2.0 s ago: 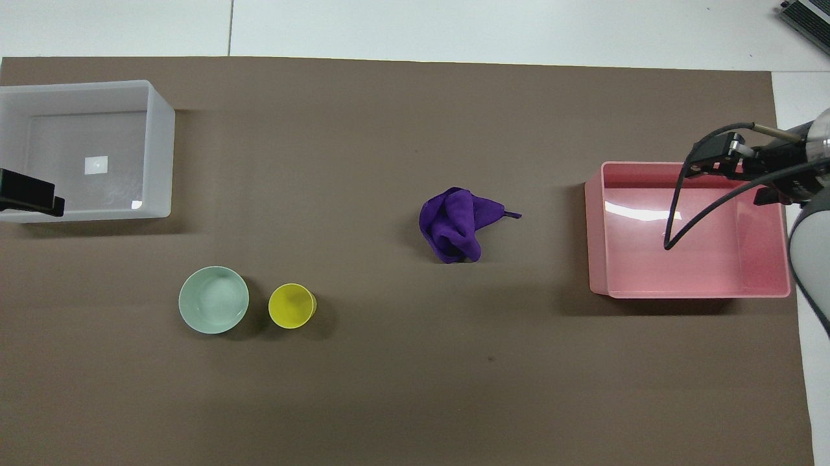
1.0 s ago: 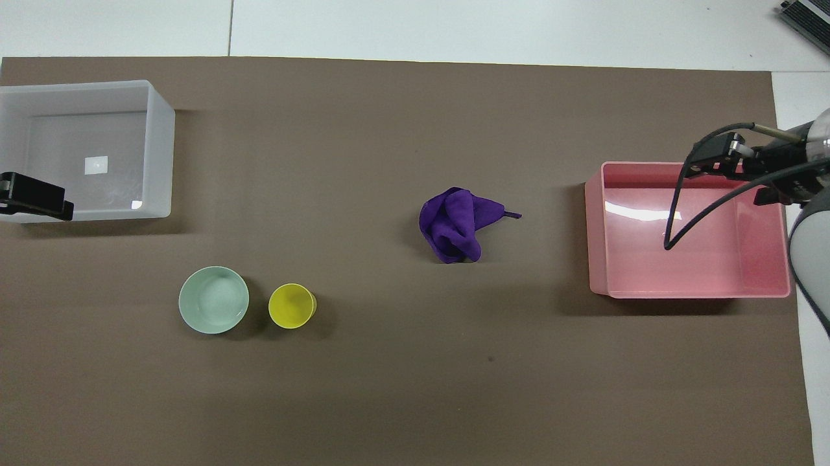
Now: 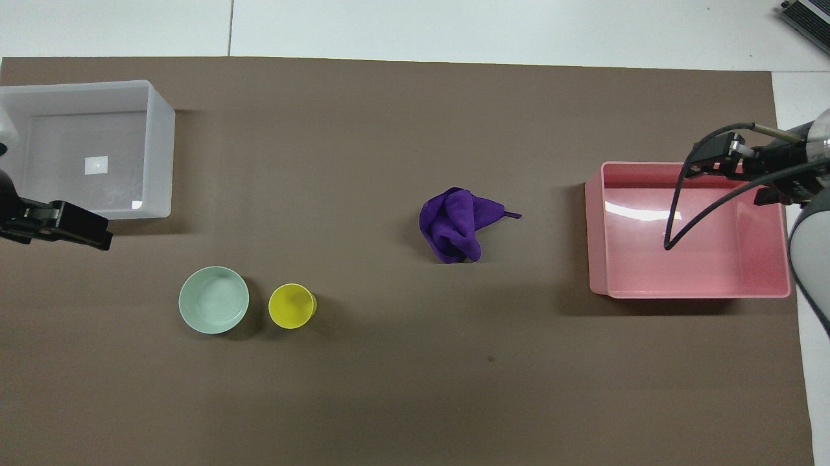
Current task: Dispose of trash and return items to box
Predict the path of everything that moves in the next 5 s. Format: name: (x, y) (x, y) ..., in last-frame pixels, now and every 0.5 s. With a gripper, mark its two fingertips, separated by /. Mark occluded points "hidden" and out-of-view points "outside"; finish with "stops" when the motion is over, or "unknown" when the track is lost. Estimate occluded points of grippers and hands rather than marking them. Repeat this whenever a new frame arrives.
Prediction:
pale green bowl: (214, 299) (214, 299) (214, 299) (214, 299) (214, 298) (205, 285) (153, 250) (80, 179) (75, 162) (105, 173) (118, 177)
robot's left gripper: (104, 241)/(30, 235) (108, 248)/(36, 245) (168, 267)/(110, 264) (203, 292)/(155, 289) (204, 292)/(184, 290) (188, 289)/(186, 289) (119, 246)/(116, 246) (49, 180)/(47, 180) (65, 175)/(63, 176) (95, 174)/(78, 176) (126, 187)/(73, 186)
robot's right gripper: (757, 197)/(692, 173) (757, 197)/(692, 173) (757, 197)/(692, 173) (757, 197)/(692, 173) (757, 197)/(692, 173) (757, 197)/(692, 173) (732, 179)/(670, 157) (612, 152)/(560, 135) (504, 174)/(459, 156) (468, 218)/(426, 202) (467, 234)/(440, 225)

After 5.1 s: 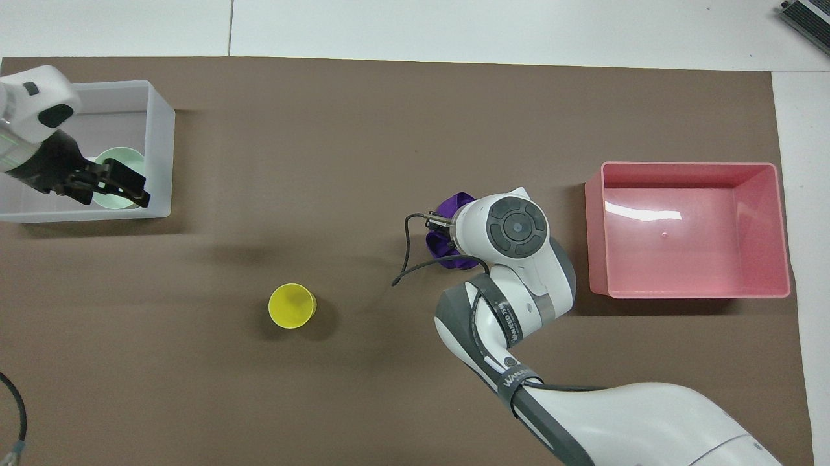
yellow cup: (292, 306) (292, 306) (292, 306) (292, 306) (291, 303) (249, 273) (131, 217) (38, 192) (21, 180) (65, 167) (97, 164)
purple cloth: (463, 230) (481, 211) (592, 197) (698, 228) (704, 240) (661, 239) stops
robot's left gripper: (142, 199)/(89, 197) (270, 281)/(222, 271) (300, 297)/(253, 288) (292, 301)/(254, 294) (277, 299)/(275, 299) (256, 281)/(254, 280) (112, 209)/(110, 208) (11, 191)/(9, 190) outside (33, 164)/(30, 164) (80, 158)/(78, 158)
robot's right gripper: (466, 236)/(443, 228) (481, 205)/(477, 203) (602, 190)/(597, 188) (708, 221)/(703, 218) (709, 236)/(705, 233) (726, 225)/(687, 204) (765, 207)/(703, 181) (787, 209)/(717, 182) stops

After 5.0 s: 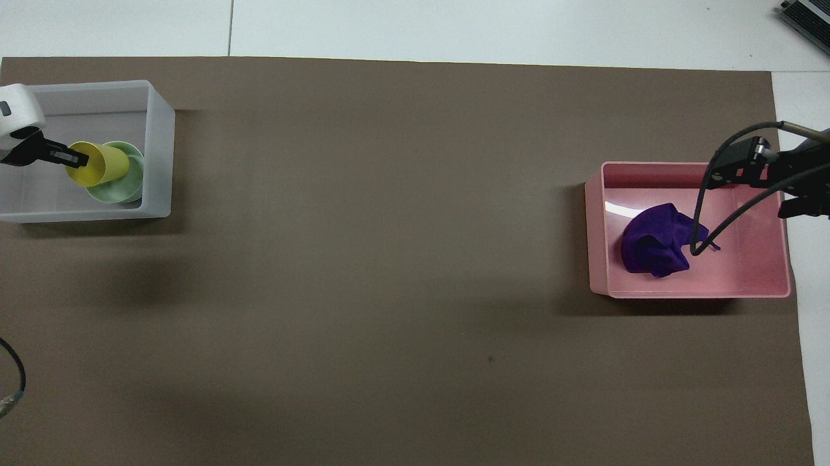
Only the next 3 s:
robot's left gripper: (80, 158)/(78, 158) (95, 164)/(79, 159) (101, 166)/(56, 152) (113, 182)/(50, 178) (89, 212)/(17, 211) (90, 228)/(20, 229) (90, 229)/(20, 229)

